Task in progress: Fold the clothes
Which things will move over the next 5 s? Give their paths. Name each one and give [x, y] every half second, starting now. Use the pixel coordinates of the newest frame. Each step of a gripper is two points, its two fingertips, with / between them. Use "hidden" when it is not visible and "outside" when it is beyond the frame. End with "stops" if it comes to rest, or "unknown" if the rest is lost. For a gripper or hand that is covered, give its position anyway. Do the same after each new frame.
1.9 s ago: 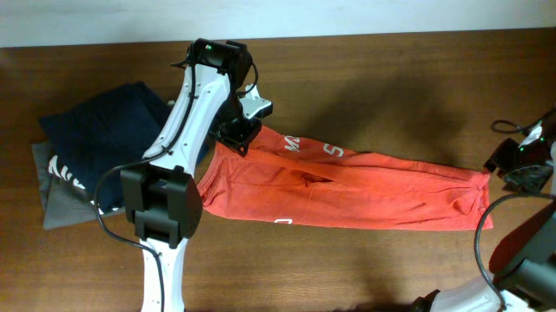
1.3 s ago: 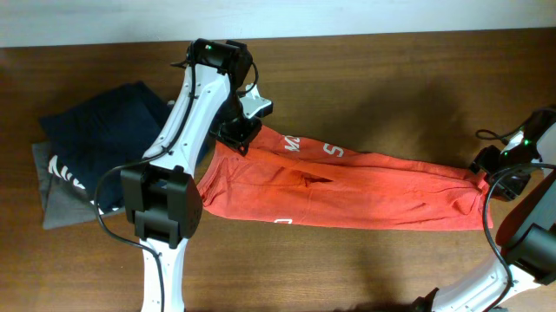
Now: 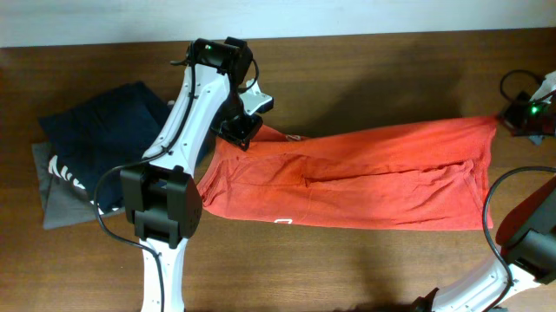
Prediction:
red t-shirt with white lettering: [349, 178] [346, 180] [342, 183] stops
robot's left gripper: [245, 148]/[247, 149] [242, 148]/[244, 149] [240, 153]/[242, 154] [233, 186]/[240, 189] [232, 162]/[243, 166] [240, 150]/[254, 154] [239, 166]/[256, 171] [240, 171]/[257, 177] [240, 171]/[257, 176] [239, 169]/[258, 174] [239, 112]/[263, 121]
robot's right gripper: [498, 115]/[498, 116] [486, 127]/[487, 127] [498, 166]/[500, 167] [501, 166]/[504, 169] [482, 153]/[496, 163] [441, 172]/[456, 184] [470, 178]/[486, 193] [476, 190]/[478, 192] [497, 189]/[498, 191] [489, 176]/[507, 193] [478, 181]/[496, 195]

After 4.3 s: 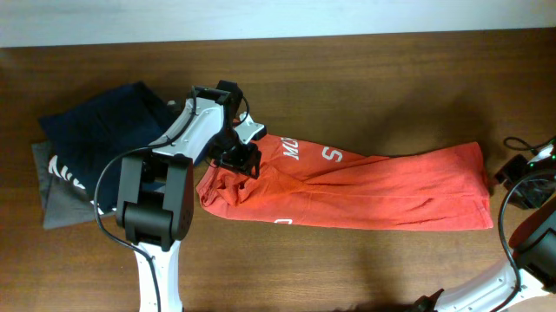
red t-shirt with white lettering: [339, 185] [339, 185] [339, 185] [344, 183] [364, 178] [358, 176] [336, 176] [331, 177] stops
robot's left gripper: [240, 171]/[258, 177] [240, 132]/[263, 140] [231, 107]/[257, 117] [231, 107]/[257, 117] [229, 107]/[255, 117] [219, 103]/[247, 112] [188, 89]/[218, 95] [188, 89]/[218, 96] [188, 86]/[219, 93] [186, 88]/[219, 95] [205, 116]/[236, 119]
robot's right gripper: [491, 184]/[506, 199] [485, 174]/[504, 189] [472, 187]/[491, 199] [464, 188]/[466, 190] [509, 151]/[509, 152] [456, 145]/[457, 145] [372, 148]/[372, 148] [344, 160]/[358, 158] [371, 152]/[373, 152] [315, 124]/[317, 124] [366, 95]/[381, 97]

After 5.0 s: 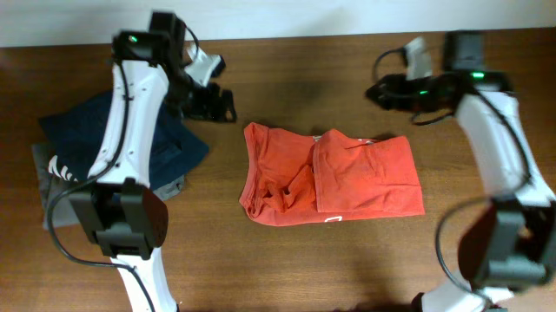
red t-shirt with white lettering: [331, 177] [331, 177] [333, 179] [328, 179] [265, 159] [261, 158] [265, 161] [265, 164] [264, 166] [266, 164] [268, 162]
robot's left gripper: [209, 121]/[239, 123] [242, 166]/[270, 163] [268, 176]/[293, 172] [260, 179]/[261, 179] [230, 127]/[231, 127] [282, 157]/[298, 167] [259, 116]/[290, 132] [165, 98]/[203, 100] [147, 101]/[185, 99] stops
robot's right gripper: [372, 91]/[388, 94] [400, 91]/[417, 95] [400, 94]/[417, 98] [399, 97]/[416, 101] [399, 97]/[416, 101] [399, 97]/[416, 101] [387, 105]/[405, 108] [279, 142]/[299, 137] [262, 151]/[283, 142] [301, 135]/[304, 134] [335, 123]/[343, 122]

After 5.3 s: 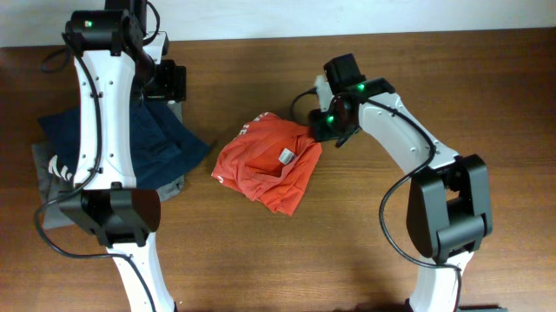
robot's left gripper: [147, 101]/[185, 99] [145, 101]/[184, 99] [145, 101]/[184, 99] [145, 101]/[184, 99] [143, 100]/[185, 98] [157, 92]/[199, 92] [167, 94]/[207, 93] [168, 94]/[207, 94] [168, 94]/[207, 94] [168, 94]/[207, 94] [166, 99]/[206, 99]
robot's right gripper: [305, 135]/[320, 133] [260, 171]/[273, 163] [265, 181]/[277, 173] [282, 200]/[283, 199] [307, 195]/[311, 192] [294, 156]/[306, 154] [260, 159]/[276, 158] [257, 156]/[272, 156] [262, 152]/[269, 153] [286, 151]/[292, 152] [273, 138]/[285, 138]

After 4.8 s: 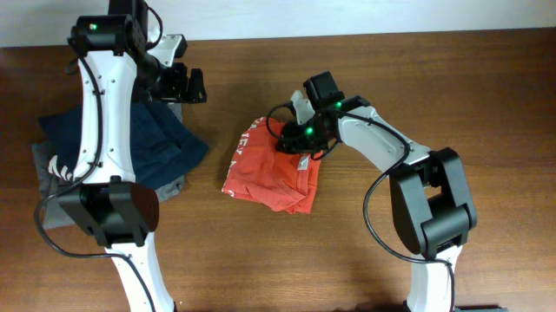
red t-shirt with white lettering: [274, 166] [274, 166] [274, 166] [274, 166] [275, 165] [279, 162] [294, 154] stops
robot's left gripper: [167, 100]/[206, 100] [165, 98]/[205, 99] [165, 97]/[205, 98] [165, 97]/[205, 98] [165, 97]/[205, 98] [165, 97]/[205, 98] [166, 97]/[206, 98] [174, 106]/[213, 107] [212, 133]/[242, 133] [216, 142]/[246, 142] [227, 144]/[249, 148]
robot's right gripper: [276, 147]/[288, 147] [281, 140]/[295, 141] [289, 121]/[293, 121] [287, 134]/[301, 138] [293, 124]/[304, 126] [312, 116]/[312, 116] [328, 112]/[336, 115] [301, 157]/[314, 158] [288, 176]/[296, 175] [290, 185]/[297, 183] [288, 164]/[297, 162]

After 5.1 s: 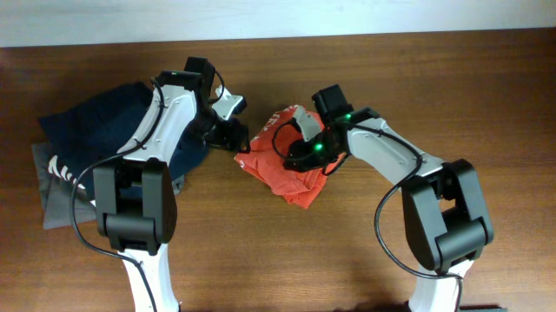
red t-shirt with white lettering: [294, 154] [294, 154] [294, 154] [294, 154] [299, 157] [256, 130] [141, 105] [116, 129] stops
robot's left gripper: [225, 147]/[249, 151] [223, 149]/[250, 153] [232, 138]/[258, 144] [257, 129]/[283, 139] [278, 145]/[280, 146] [243, 105]/[246, 106] [107, 116]/[111, 115] [59, 154]/[73, 146] [56, 105]/[101, 105] [100, 113]/[156, 126] [101, 115]/[157, 128]
robot's right gripper: [285, 166]/[294, 164] [291, 180]/[292, 180] [305, 172]/[313, 171] [341, 142]/[354, 142] [341, 143]/[354, 142] [341, 143]/[354, 143] [341, 143]/[354, 143] [341, 143]/[354, 143] [342, 99]/[363, 96] [346, 84]/[387, 72] [351, 88]/[392, 78]

